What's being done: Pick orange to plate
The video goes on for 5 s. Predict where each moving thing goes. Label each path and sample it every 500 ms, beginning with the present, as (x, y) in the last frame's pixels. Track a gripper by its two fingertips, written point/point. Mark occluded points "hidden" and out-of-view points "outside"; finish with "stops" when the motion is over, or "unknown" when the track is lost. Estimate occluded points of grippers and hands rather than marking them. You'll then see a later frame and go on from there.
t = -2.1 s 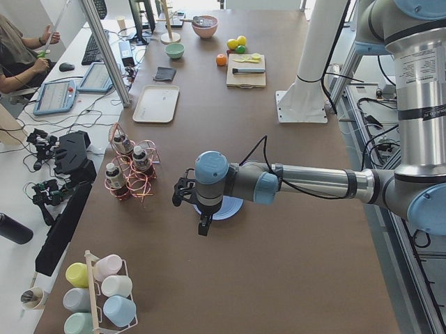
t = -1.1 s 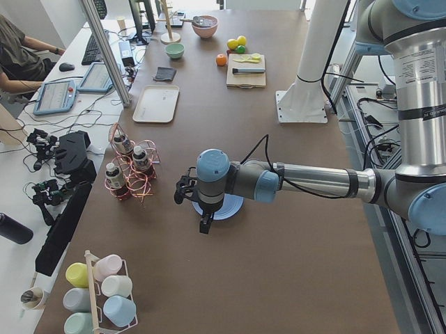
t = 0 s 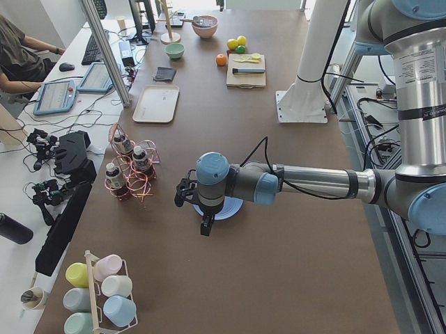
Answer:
blue plate: (217, 202) (218, 196) (219, 190) (219, 190) (219, 190) (219, 189) (217, 173) (215, 157) (214, 139) (218, 113) (222, 102)
robot's left gripper: (207, 231)/(214, 208) (208, 237)/(214, 214) (205, 241)/(211, 219) (208, 236)/(213, 216) (208, 232)/(213, 213) (208, 227)/(212, 211) (209, 221)/(211, 216) (207, 202)/(208, 200) (212, 154)/(212, 153) (221, 121)/(221, 120) (228, 113)/(227, 112)
robot's right gripper: (221, 13)/(217, 8) (221, 14)/(218, 9) (222, 15)/(218, 11) (222, 16)/(218, 13) (223, 16)/(219, 13) (222, 16)/(219, 13) (222, 16)/(218, 13) (215, 15)/(212, 11) (211, 23)/(209, 19) (214, 42)/(211, 36) (219, 53)/(215, 46)

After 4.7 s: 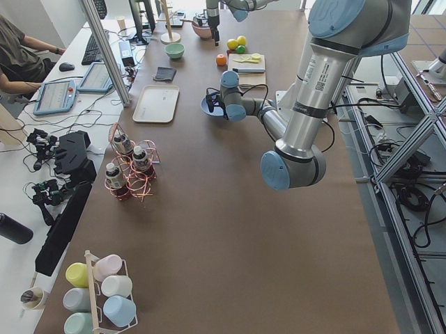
orange: (221, 60) (221, 60) (221, 60) (221, 60) (220, 63) (219, 67) (217, 70) (224, 86) (229, 98) stops
robot's left gripper: (225, 118)/(225, 117) (228, 112)/(228, 111) (229, 112)/(228, 111) (229, 112)/(229, 111) (231, 114)/(230, 111) (230, 116)/(226, 103) (215, 127)/(213, 114) (204, 146)/(203, 132) (202, 148)/(201, 134) (202, 149)/(201, 134) (199, 150)/(198, 135)
robot's right gripper: (216, 47)/(213, 40) (218, 57)/(215, 49) (217, 62)/(214, 55) (219, 64)/(217, 57) (220, 65)/(218, 58) (219, 63)/(217, 58) (215, 71)/(214, 66) (224, 95)/(223, 88) (227, 102)/(226, 95) (226, 102)/(226, 95) (218, 92)/(218, 83)

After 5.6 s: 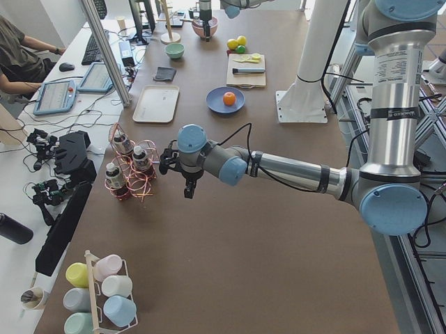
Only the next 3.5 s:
robot's left gripper: (191, 194)/(195, 175) (202, 224)/(209, 202) (204, 239)/(211, 215) (204, 244)/(210, 219) stops
robot's right gripper: (207, 43)/(205, 37) (220, 21)/(216, 15) (225, 14)/(220, 9) stops

